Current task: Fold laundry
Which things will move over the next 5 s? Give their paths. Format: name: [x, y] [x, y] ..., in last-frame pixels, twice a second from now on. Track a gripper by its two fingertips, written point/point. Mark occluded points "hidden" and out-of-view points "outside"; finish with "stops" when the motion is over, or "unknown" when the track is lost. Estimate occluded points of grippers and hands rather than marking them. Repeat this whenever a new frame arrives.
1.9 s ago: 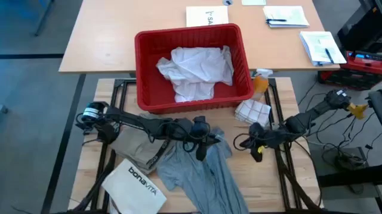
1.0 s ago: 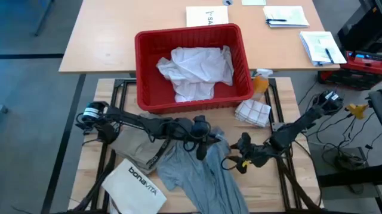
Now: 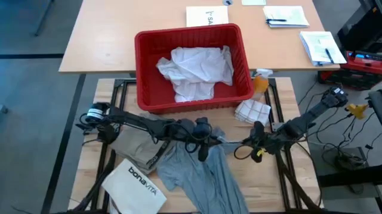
blue-gray t-shirt: [204, 172] [205, 171] [206, 170] [207, 169] [208, 169] [208, 169] [208, 169] [208, 169] [208, 168] [208, 167] [211, 165]
left gripper: [221, 138]/[222, 142] [232, 145]/[230, 149] [246, 156]/[244, 162] [246, 154]/[242, 164] [221, 149]/[218, 157] [204, 149]/[202, 154] [200, 148]/[197, 153] [196, 144]/[193, 151] [193, 138]/[190, 147] [190, 132]/[187, 143] [187, 135]/[185, 142]
right gripper: [241, 141]/[242, 144] [245, 136]/[245, 139] [246, 136]/[247, 139] [246, 138]/[247, 141] [243, 141]/[244, 144] [243, 142]/[244, 145] [244, 142]/[246, 146] [240, 139]/[242, 143] [232, 131]/[232, 137] [223, 124]/[223, 131] [224, 119]/[224, 125]

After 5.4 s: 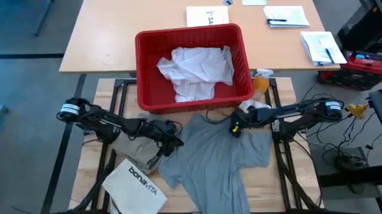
left gripper: [184, 141]/[183, 144] [197, 141]/[196, 144] [197, 140]/[195, 143] [191, 137]/[190, 140] [192, 159]/[191, 163] [201, 183]/[198, 188] [206, 193]/[202, 199] stops
right gripper: [230, 117]/[230, 121] [232, 124]/[232, 127] [231, 131]/[231, 134] [237, 134]/[238, 136] [244, 157]/[244, 161] [244, 182]/[244, 187] [244, 190]/[244, 197] [245, 189]/[246, 195] [245, 188]/[246, 194] [243, 189]/[245, 192] [249, 186]/[250, 189]

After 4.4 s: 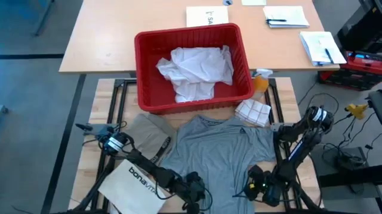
blue-gray t-shirt: [217, 162] [218, 163] [220, 163] [221, 164] [223, 165] stops
left gripper: [207, 194]/[204, 201] [207, 194]/[204, 201] [207, 194]/[204, 201] [204, 192]/[201, 198] [202, 190]/[199, 195] [201, 191]/[199, 195] [201, 192]/[199, 194] [195, 196]/[193, 198] stops
right gripper: [242, 189]/[244, 192] [248, 187]/[249, 190] [253, 184]/[254, 187] [258, 185]/[259, 188] [262, 186]/[263, 189] [263, 186]/[264, 189] [264, 186]/[265, 189] [273, 188]/[274, 191] [272, 183]/[274, 189] [251, 173]/[254, 181] [247, 174]/[251, 181]

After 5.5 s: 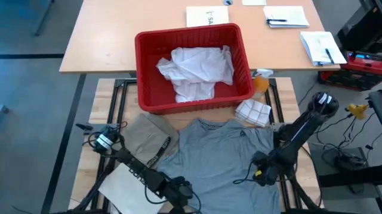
left gripper: [193, 197]/[191, 199] [193, 197]/[191, 199] [193, 197]/[191, 199] [193, 197]/[191, 199] [193, 197]/[191, 199] [193, 197]/[191, 199] [193, 197]/[191, 199] [192, 196]/[190, 199] [188, 194]/[186, 197] [202, 187]/[200, 190] [216, 184]/[213, 188]
right gripper: [254, 166]/[256, 174] [250, 171]/[253, 178] [251, 174]/[254, 180] [255, 175]/[257, 180] [257, 178]/[259, 182] [258, 182]/[260, 185] [256, 188]/[257, 191] [256, 192]/[257, 195] [260, 191]/[261, 194] stops

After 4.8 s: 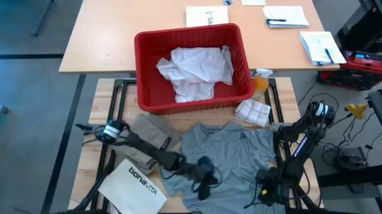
left gripper: [219, 181]/[217, 184] [211, 188]/[208, 194] [201, 180]/[197, 189] [189, 161]/[185, 172] [179, 159]/[175, 169] [169, 156]/[164, 165] [171, 159]/[167, 168] [180, 159]/[178, 163] [182, 158]/[181, 161] [183, 158]/[181, 160] [184, 155]/[182, 157]
right gripper: [258, 190]/[260, 193] [260, 190]/[261, 194] [255, 185]/[256, 192] [238, 177]/[239, 186] [218, 171]/[219, 180] [199, 165]/[198, 174] [193, 165]/[194, 175] [185, 161]/[186, 169] [182, 159]/[183, 166] [181, 159]/[182, 164] [184, 158]/[185, 161]

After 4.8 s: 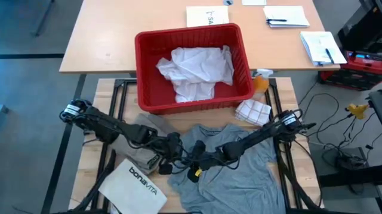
blue-gray t-shirt: [226, 171] [228, 170] [233, 170] [235, 171] [235, 171] [235, 171] [235, 171] [234, 170] [234, 170] [238, 169] [241, 170]
left gripper: [183, 158]/[181, 160] [186, 150]/[184, 153] [187, 139]/[186, 141] [211, 136]/[207, 140] [217, 144]/[214, 146] [216, 141]/[213, 144] [215, 139]/[213, 141] [209, 138]/[206, 140] [202, 137]/[200, 140] stops
right gripper: [181, 160]/[181, 163] [189, 155]/[189, 158] [201, 152]/[202, 155] [204, 167]/[205, 169] [204, 171]/[205, 174] [203, 172]/[204, 174] [202, 173]/[204, 175] [208, 169]/[209, 171] [213, 165]/[214, 167] [232, 149]/[233, 152] [242, 146]/[243, 149]

